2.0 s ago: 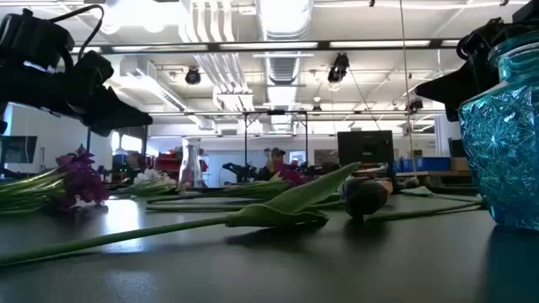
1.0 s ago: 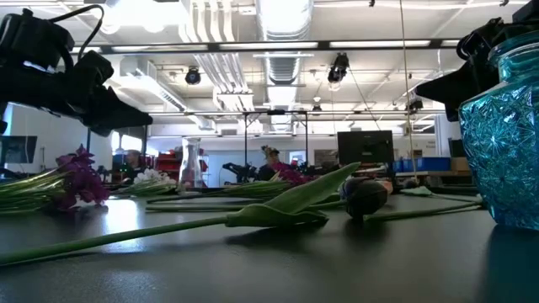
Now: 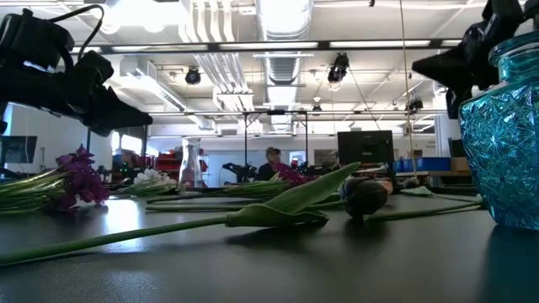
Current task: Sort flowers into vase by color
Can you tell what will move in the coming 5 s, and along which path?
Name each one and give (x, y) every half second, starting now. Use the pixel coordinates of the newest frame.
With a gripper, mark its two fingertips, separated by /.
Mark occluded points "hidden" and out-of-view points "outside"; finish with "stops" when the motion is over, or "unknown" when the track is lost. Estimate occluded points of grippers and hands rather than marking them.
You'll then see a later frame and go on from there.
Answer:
robot's left gripper: (151, 123)/(151, 123) (151, 123)/(151, 123) (151, 123)/(151, 123) (151, 123)/(151, 123) (151, 123)/(151, 123) (152, 121)/(152, 121) (153, 117)/(153, 117) (157, 100)/(157, 100) (158, 105)/(158, 105) (159, 113)/(159, 113) (159, 114)/(159, 114)
robot's right gripper: (408, 70)/(408, 70) (391, 84)/(391, 84) (392, 87)/(392, 87) (402, 126)/(403, 126) (408, 163)/(419, 164) (403, 184)/(412, 184) (411, 187)/(415, 186) (402, 145)/(403, 145) (413, 175)/(427, 175) (415, 185)/(425, 185) (415, 186)/(418, 186)

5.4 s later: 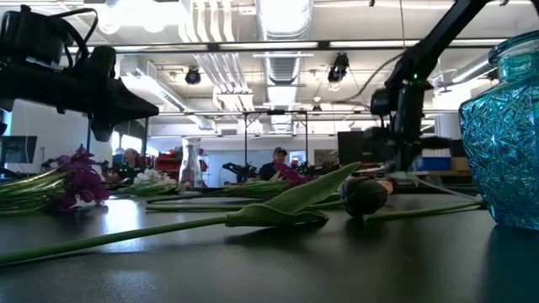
dark purple tulip: (423, 182) (327, 82) (248, 40) (209, 57) (205, 81) (200, 104) (198, 114) (195, 114) (189, 114) (184, 114) (182, 114)
robot's left gripper: (159, 113)/(159, 113) (159, 104)/(159, 104) (157, 93)/(157, 93) (157, 93)/(157, 93) (157, 93)/(157, 93) (157, 94)/(157, 94) (157, 95)/(157, 95) (157, 94)/(157, 94) (142, 72)/(142, 72) (122, 52)/(122, 52) (135, 103)/(135, 103)
robot's right gripper: (396, 164)/(397, 164) (321, 66)/(321, 66) (255, 21)/(255, 21) (220, 30)/(220, 30) (215, 50)/(215, 50) (209, 74)/(209, 74) (207, 85)/(207, 86) (204, 90)/(212, 95) (215, 64)/(223, 70) (255, 14)/(256, 14) outside

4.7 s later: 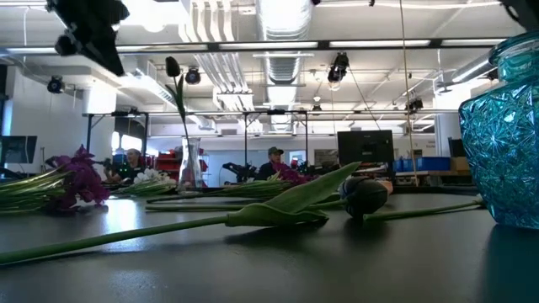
white flower bunch: (139, 185) (139, 185) (139, 185) (139, 185) (139, 185) (139, 185) (139, 185) (139, 185) (139, 185) (142, 185) (134, 167)
robot's left gripper: (122, 78)/(122, 78) (132, 132)/(132, 132) (115, 168)/(119, 167) (122, 163)/(134, 160) (112, 184)/(123, 185) (111, 186)/(123, 187) (113, 187)/(123, 187) (111, 189)/(121, 189) (108, 192)/(117, 193) (104, 196)/(105, 196) (97, 174)/(97, 174)

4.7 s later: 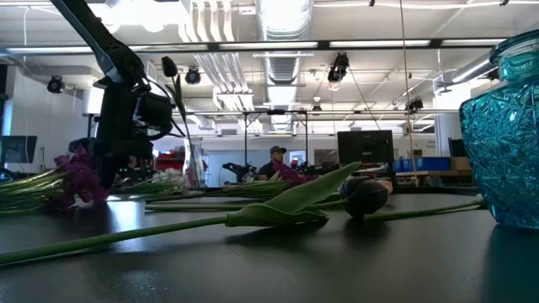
white flower bunch: (144, 184) (128, 155) (125, 65) hidden hidden hidden hidden (252, 3) (269, 4) (297, 7) (345, 7)
robot's left gripper: (100, 192)/(100, 192) (95, 158)/(95, 158) (105, 103)/(105, 103) outside outside outside outside outside (251, 7)/(251, 1) (222, 53)/(223, 47) (218, 63)/(218, 59)

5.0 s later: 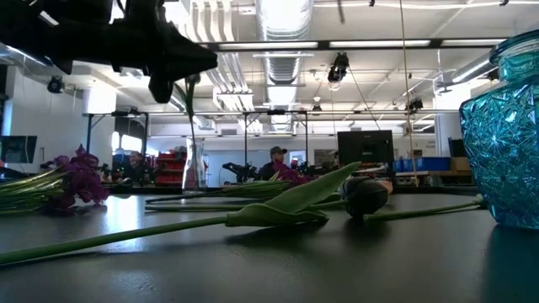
white flower bunch: (340, 7) (413, 8) (468, 9) (492, 11) (503, 13) (511, 17) (513, 23) (514, 24) (528, 15) (518, 19) (505, 25)
robot's left gripper: (218, 63)/(218, 59) (218, 64)/(218, 61) (216, 71)/(217, 68) (216, 74)/(216, 71) (215, 77)/(216, 74) (215, 80)/(215, 77) (215, 81)/(215, 78) (217, 76)/(217, 73) (210, 64)/(210, 61) (198, 88)/(198, 86) (207, 103)/(207, 103)

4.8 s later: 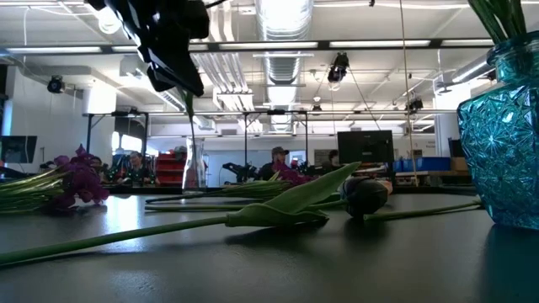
purple flower bunch: (249, 186) (249, 186) (249, 186) (258, 162) (257, 80) (226, 22) (203, 49) (197, 51) (195, 48) (192, 71) (188, 91)
robot's left gripper: (201, 94)/(201, 92) (243, 127)/(244, 127) (239, 180)/(245, 181) (236, 192)/(237, 193) (266, 73)/(266, 73) (221, 16)/(221, 15) (203, 64)/(203, 64) (199, 78)/(199, 78) (200, 49)/(200, 49) (196, 86)/(196, 86) (190, 105)/(191, 104)

